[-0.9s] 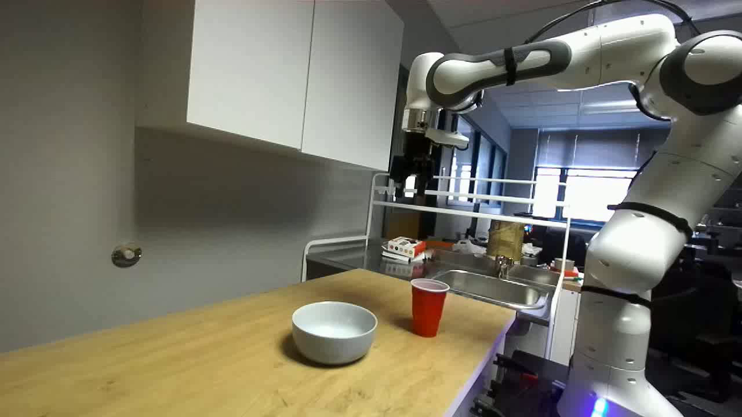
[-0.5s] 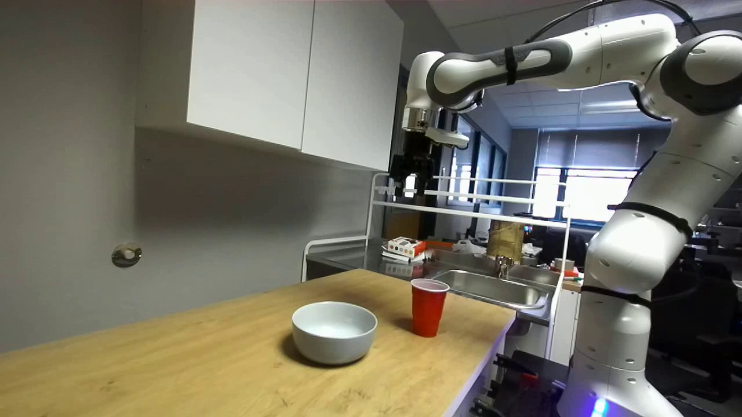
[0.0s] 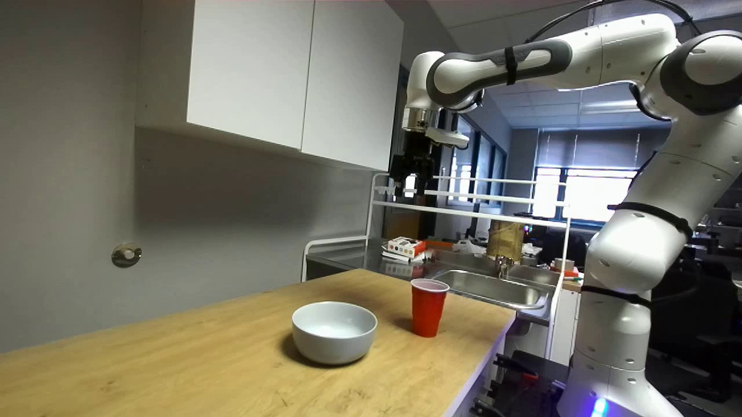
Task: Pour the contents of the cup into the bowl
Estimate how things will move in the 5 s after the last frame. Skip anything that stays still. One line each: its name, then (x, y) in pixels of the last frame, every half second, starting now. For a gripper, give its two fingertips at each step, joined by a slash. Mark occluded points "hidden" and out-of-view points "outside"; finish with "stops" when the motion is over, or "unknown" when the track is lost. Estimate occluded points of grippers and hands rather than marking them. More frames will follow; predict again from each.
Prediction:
red plastic cup: (428, 307) (428, 307) (428, 307) (428, 307) (427, 306) (424, 301) (421, 297) (412, 276) (390, 231) (376, 220) (369, 242)
gripper: (418, 194)/(398, 195) (421, 204)/(401, 206) (431, 233)/(409, 234) (442, 264)/(418, 264) (447, 288)/(422, 288) (445, 299)/(429, 299) (434, 296)/(433, 296) (426, 269)/(424, 270) (403, 219)/(402, 219) (385, 202)/(384, 203) (376, 224)/(375, 226)

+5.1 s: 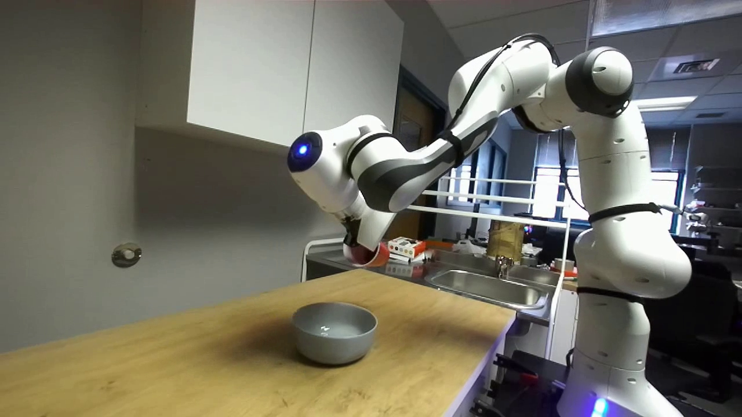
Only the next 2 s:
red plastic cup: (368, 249) (362, 255) hidden (358, 229) (359, 222)
gripper: (373, 232)/(372, 233) (365, 236)/(365, 238) (363, 233)/(363, 234) (359, 219)/(359, 221) (360, 211)/(359, 212)

